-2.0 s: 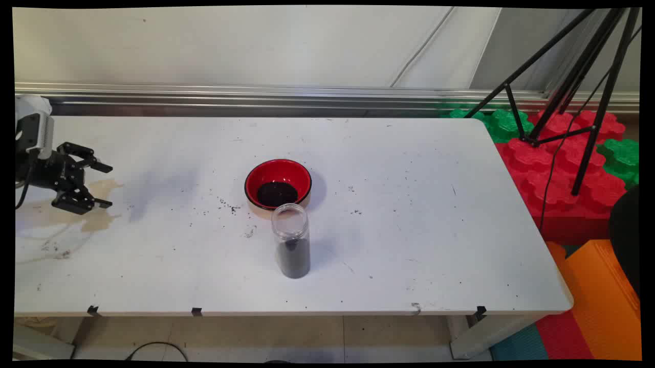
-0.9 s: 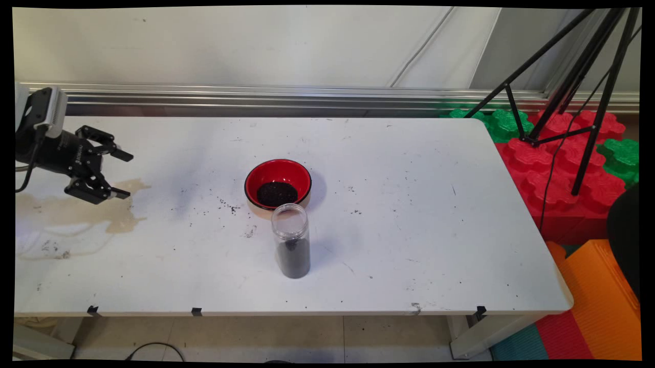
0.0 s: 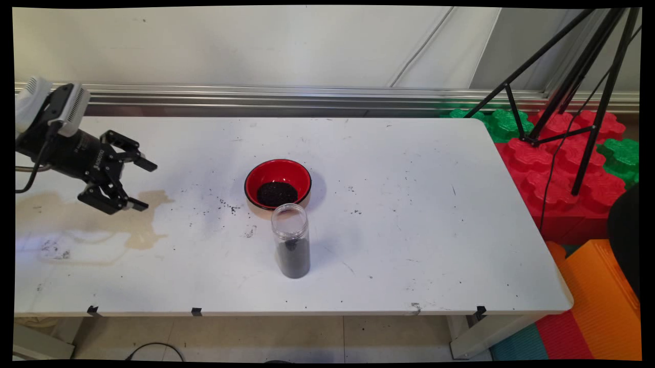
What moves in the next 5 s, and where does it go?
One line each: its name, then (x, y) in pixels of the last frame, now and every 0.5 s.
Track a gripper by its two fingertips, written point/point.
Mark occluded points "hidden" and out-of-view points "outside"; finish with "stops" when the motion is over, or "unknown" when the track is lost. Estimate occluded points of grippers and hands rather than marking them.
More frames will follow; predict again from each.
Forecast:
black two-finger gripper: (157, 168)/(147, 206) (176, 182)/(163, 223) (198, 189)/(184, 230) (219, 196)/(206, 236) (240, 202)/(227, 242) (254, 208)/(241, 248) (267, 214)/(255, 254) (278, 218)/(267, 258) (285, 221)/(275, 262) (292, 224)/(283, 265) (296, 226)/(287, 267)

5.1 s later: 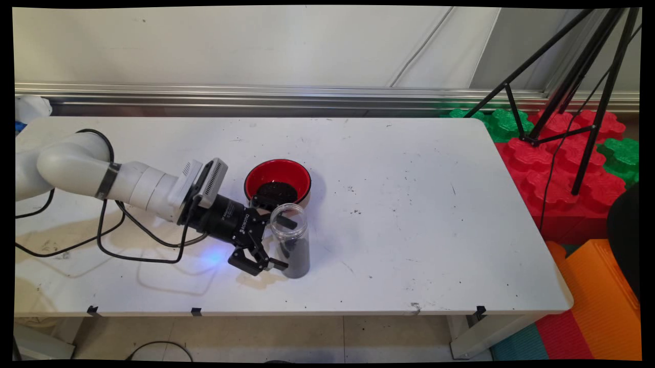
clear jar of dark seeds: (292, 241) (295, 239) (296, 237) (301, 217) (306, 191) (312, 162) (318, 133) (313, 126) (301, 127) (283, 128) (270, 129)
black two-finger gripper: (297, 226)/(288, 267) (300, 230)/(298, 257) (301, 228)/(299, 256) (306, 208)/(305, 235) (311, 183)/(311, 209) (317, 154)/(317, 180) (323, 126)/(323, 151) (319, 119)/(317, 144) (308, 119)/(304, 145) (290, 119)/(286, 146) (276, 119)/(272, 145)

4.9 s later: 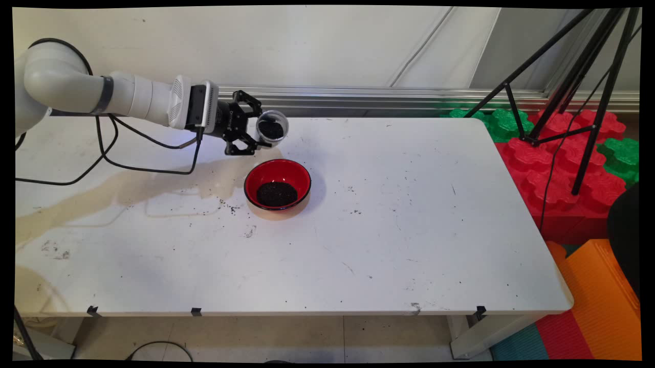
black two-finger gripper: (276, 119)/(272, 145) (274, 121)/(270, 146) (277, 122)/(272, 145) (280, 121)/(274, 143) (282, 120)/(276, 140) (284, 118)/(277, 137) (285, 118)/(279, 135) (287, 118)/(281, 133) (289, 118)/(282, 131) (291, 116)/(283, 128) (292, 112)/(284, 125)

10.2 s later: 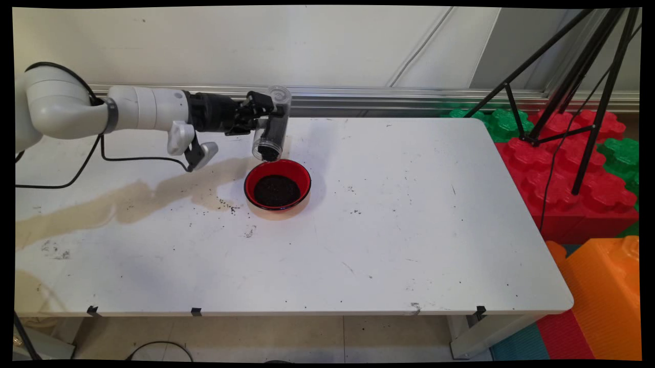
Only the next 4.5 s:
clear jar of dark seeds: (272, 124) (269, 123) (269, 120) (271, 115) (272, 108) (269, 101) (265, 94) (262, 93) (258, 98) (256, 105)
black two-finger gripper: (283, 111)/(277, 129) (280, 110)/(274, 131) (278, 107)/(274, 130) (277, 100)/(275, 127) (276, 95)/(275, 122) (270, 92)/(271, 117) (265, 89)/(266, 111) (260, 90)/(261, 110) (257, 97)/(258, 114) (255, 104)/(257, 121)

